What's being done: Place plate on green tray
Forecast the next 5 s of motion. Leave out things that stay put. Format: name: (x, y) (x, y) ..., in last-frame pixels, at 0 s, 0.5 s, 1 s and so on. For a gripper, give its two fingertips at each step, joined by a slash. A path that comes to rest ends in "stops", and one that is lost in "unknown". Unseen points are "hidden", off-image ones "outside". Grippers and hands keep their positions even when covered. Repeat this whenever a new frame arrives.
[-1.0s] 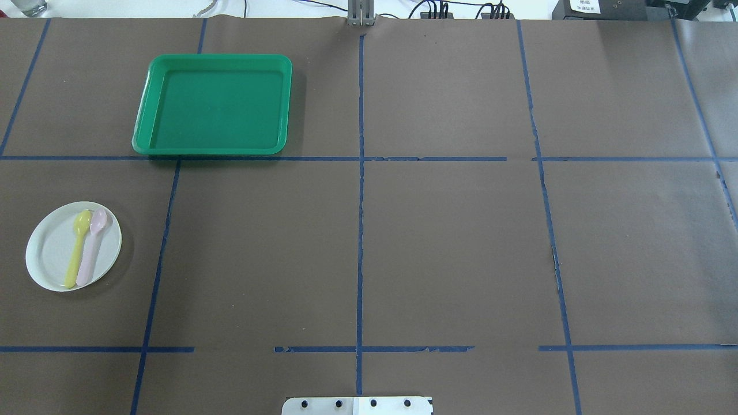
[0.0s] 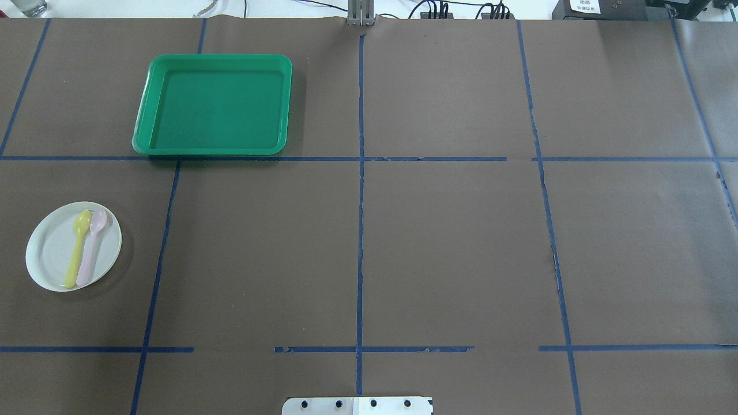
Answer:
white plate: (74, 247) (74, 247) (74, 247) (74, 247) (75, 247) (116, 224) (169, 190) (232, 132) (232, 124) (229, 108) (228, 103)
yellow plastic spoon: (77, 247) (77, 247) (77, 247) (77, 247) (79, 247) (119, 224) (171, 189) (232, 132) (233, 123) (229, 108) (229, 103)
pink plastic spoon: (92, 246) (92, 246) (92, 246) (92, 246) (93, 246) (134, 221) (186, 184) (247, 127) (247, 119) (243, 105) (243, 100)
robot's left gripper: outside outside/(2, 222) (9, 244)/(47, 239) (15, 251)/(52, 246) (35, 252)/(42, 251) (60, 254)/(62, 253) (128, 208)/(129, 207) (189, 149)/(190, 149) (194, 137)/(195, 136) (188, 125)/(189, 125) (186, 106)/(187, 105)

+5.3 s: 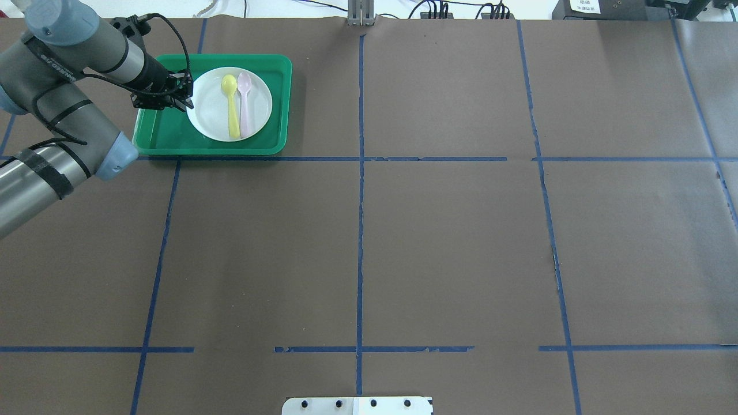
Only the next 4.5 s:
robot's left gripper: (185, 108)/(191, 106) (160, 107)/(189, 96) (60, 85)/(102, 89) outside outside outside outside outside stops

